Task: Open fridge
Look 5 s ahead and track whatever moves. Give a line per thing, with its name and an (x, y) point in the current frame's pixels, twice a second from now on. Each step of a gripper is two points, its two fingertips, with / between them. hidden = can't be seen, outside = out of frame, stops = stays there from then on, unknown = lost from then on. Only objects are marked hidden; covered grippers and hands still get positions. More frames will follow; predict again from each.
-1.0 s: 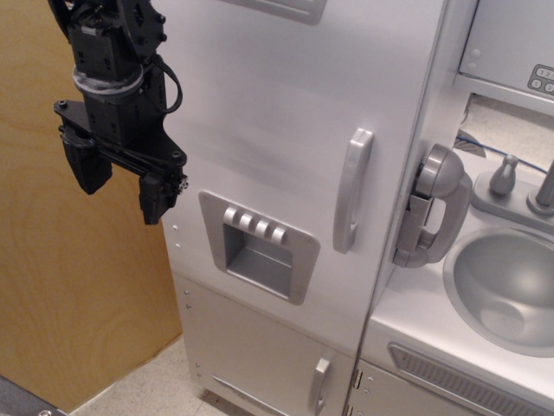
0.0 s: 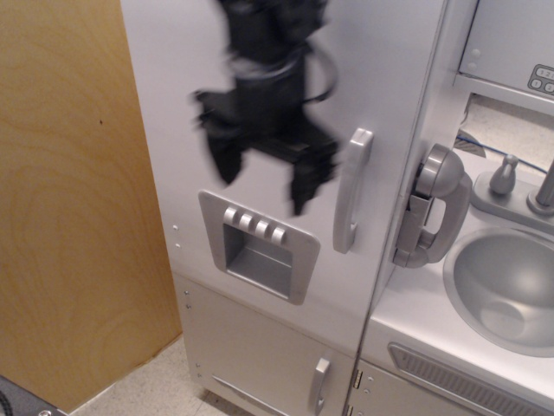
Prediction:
white fridge door with dispenser: (279, 163) (279, 163) (279, 163) (279, 163) (279, 163) (277, 165) (258, 178) (233, 184) (237, 184) (236, 184) (228, 185)
black robot gripper: (228, 184)/(298, 215) (301, 190)/(371, 223) (334, 196)/(403, 228) (319, 179)/(386, 213) (293, 161)/(358, 193) (321, 185)/(353, 202) (281, 223)/(305, 237) (208, 249)/(257, 290) (276, 309)/(332, 376) (346, 320)/(407, 385) (312, 257)/(376, 306)

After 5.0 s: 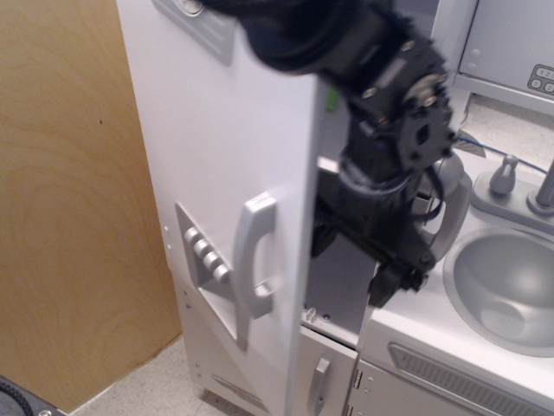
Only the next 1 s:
white fridge door with dispenser: (228, 185) (159, 190) (74, 189)
black robot gripper: (312, 257)/(376, 306) (192, 256)/(247, 307) (34, 242)/(92, 284)

